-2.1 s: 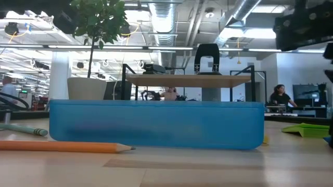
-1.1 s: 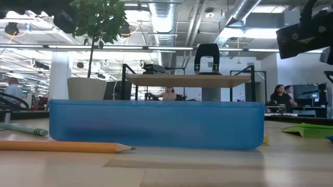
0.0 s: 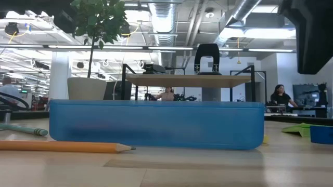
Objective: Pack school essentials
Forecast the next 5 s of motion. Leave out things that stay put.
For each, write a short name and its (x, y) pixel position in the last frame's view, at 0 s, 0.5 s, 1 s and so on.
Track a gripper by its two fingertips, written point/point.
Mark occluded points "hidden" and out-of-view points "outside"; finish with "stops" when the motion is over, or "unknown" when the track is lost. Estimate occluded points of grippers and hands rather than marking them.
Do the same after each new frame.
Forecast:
small blue eraser: (326, 135) (326, 135) (326, 135) (317, 115) (257, 74) (185, 58) (179, 58) (173, 59) (166, 55) (165, 51) hidden
robot's left gripper: outside outside outside outside outside outside outside (77, 2)/(76, 1) (97, 4)/(95, 2) (150, 41)/(149, 39) (135, 34)/(134, 33)
robot's right gripper: (307, 75)/(301, 72) (327, 52)/(316, 63) outside outside (236, 53)/(236, 54) (179, 69)/(179, 74) (181, 65)/(182, 82) (173, 68)/(180, 81) (161, 57)/(171, 75) (163, 52)/(173, 72) (202, 66)/(207, 81)

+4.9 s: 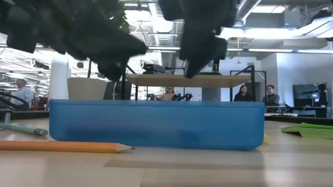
yellow pen: (249, 135) (249, 135) (250, 135) (258, 133) (270, 131) (274, 113) (244, 82) (191, 65) (175, 100) hidden hidden
robot's left gripper: (142, 48)/(141, 47) outside outside outside outside outside outside outside outside (57, 24)/(55, 23) (35, 94)/(17, 90)
robot's right gripper: (183, 59)/(190, 78) (264, 93)/(267, 95) (250, 110)/(257, 115) (237, 132)/(246, 134) (255, 138)/(258, 137) (258, 114)/(259, 114) (246, 87)/(246, 87) (182, 63)/(183, 64) (174, 103)/(174, 104) (173, 73)/(177, 83) (176, 72)/(179, 81)

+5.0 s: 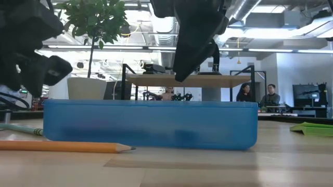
mint green pencil: (19, 129) (19, 129) (23, 128) (54, 101) (85, 74) (114, 66) (142, 88) hidden hidden hidden hidden
robot's left gripper: (35, 94)/(17, 90) (35, 127)/(11, 129) (34, 138)/(23, 140) (50, 121)/(49, 121) (95, 60)/(95, 60) (136, 62)/(136, 62) (161, 90)/(161, 90) (182, 76)/(179, 72) (116, 56)/(100, 49) (28, 88)/outside (10, 148)/outside
robot's right gripper: (176, 72)/(179, 81) (185, 20)/(184, 39) outside outside outside outside outside/(239, 10) outside/(235, 9) outside/(236, 9) outside/(232, 11) (229, 1)/(231, 12)

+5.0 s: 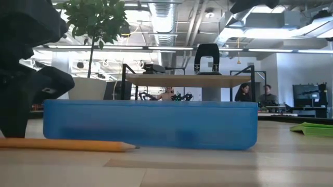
orange pencil: (61, 144) (62, 144) (35, 96) (133, 39) (150, 71) hidden hidden hidden hidden hidden hidden
robot's left gripper: (10, 148)/outside outside outside (104, 51)/(104, 51) (131, 82)/(131, 82) (142, 88)/(133, 85) (152, 19)/(146, 12) outside outside stops
robot's right gripper: (229, 1)/(231, 12) (229, 1)/(231, 12) (229, 1)/(231, 12) (228, 2)/(230, 13) (226, 6)/(228, 16) (225, 6)/(227, 15) (261, 23)/(261, 33) (283, 64)/(280, 66) (277, 62)/(276, 65) (324, 102)/(308, 99) outside/(330, 123)

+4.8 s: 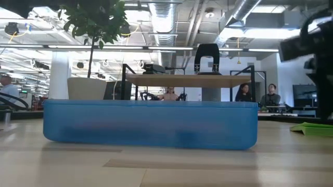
packet with green header card: (315, 129) (315, 129) (303, 116) (290, 102) (275, 94) (246, 104) (217, 115) (194, 123) stops
robot's left gripper: outside outside outside outside outside outside outside (75, 16)/(68, 9) outside outside outside
robot's right gripper: outside/(324, 117) outside/(329, 129) (331, 141)/(325, 137) (324, 125)/(321, 123) (267, 68)/(266, 69) (201, 75)/(201, 76) (205, 93)/(204, 97) (173, 51)/(175, 69) (124, 21)/(131, 44) (118, 18)/(125, 41) outside/(101, 26)

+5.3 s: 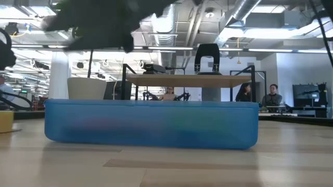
translucent blue pencil box: (151, 125) (151, 125) (151, 125) (168, 121) (180, 122) (192, 123) (195, 124) (195, 124) (195, 124) (212, 124) (212, 124)
packet with green header card: (194, 123) (194, 123) (194, 123) (212, 117) (220, 120) (227, 122) (229, 123) (229, 123) (229, 123) (242, 123) (242, 123)
yellow and green crayon box: (3, 122) (14, 124) (19, 124) (20, 125) (21, 125) stops
robot's right gripper: (55, 36)/(74, 54) (33, 74)/(52, 82) (43, 96)/(60, 100) (69, 120)/(82, 120) (82, 111)/(93, 113) (38, 80)/(55, 88) (27, 72)/(42, 80) (16, 109)/(29, 112) (42, 115)/(51, 116) (58, 136)/(66, 136) (49, 131)/(57, 132)

